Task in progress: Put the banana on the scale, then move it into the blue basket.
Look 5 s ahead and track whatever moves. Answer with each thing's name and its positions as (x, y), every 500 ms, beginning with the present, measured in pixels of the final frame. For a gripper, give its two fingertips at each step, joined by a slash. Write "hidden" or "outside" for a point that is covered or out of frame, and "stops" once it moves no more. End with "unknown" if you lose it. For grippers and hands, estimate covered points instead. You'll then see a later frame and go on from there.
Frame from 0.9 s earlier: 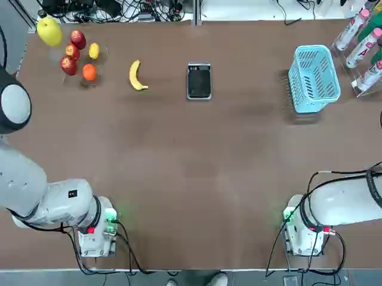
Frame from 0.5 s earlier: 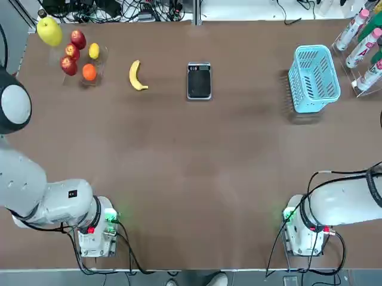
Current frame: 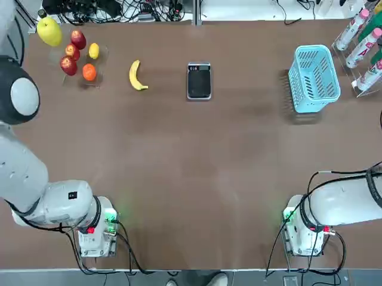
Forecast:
yellow banana: (136, 77) (136, 77) (136, 77) (136, 77) (135, 77) (141, 63) (173, 62) (195, 78) (198, 81) stops
left gripper: outside (100, 27)/(121, 22) (112, 51)/(131, 46) (124, 76)/(141, 71) (127, 77)/(137, 73) (132, 63)/(141, 60) (164, 62)/(173, 59) (187, 79)/(196, 76) (188, 80)/(201, 75) (180, 67)/(198, 59) (172, 50)/(191, 41)

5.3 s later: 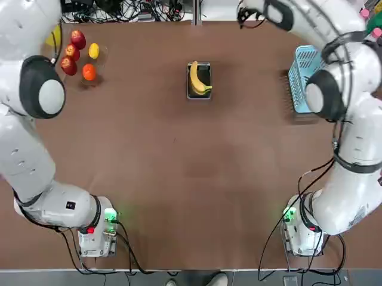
yellow banana: (198, 80) (198, 80) (198, 80) hidden hidden hidden hidden (233, 51) (287, 41) (325, 53) (323, 71)
right gripper: (241, 27)/(255, 20) (214, 52)/(229, 46) (187, 76)/(204, 72) (188, 82)/(203, 78) (190, 83)/(202, 78) (192, 83)/(200, 78) (207, 68)/(215, 63) (221, 52)/(230, 48) (277, 40)/(284, 33) (314, 51)/(322, 44) (317, 53)/(328, 48)

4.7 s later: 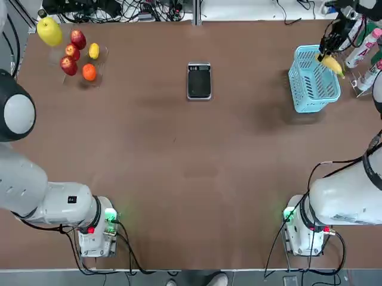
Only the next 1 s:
yellow banana: (331, 64) (318, 76) (305, 88)
right gripper: (320, 60)/(328, 54) (315, 48)/(327, 44) (310, 36)/(327, 34)

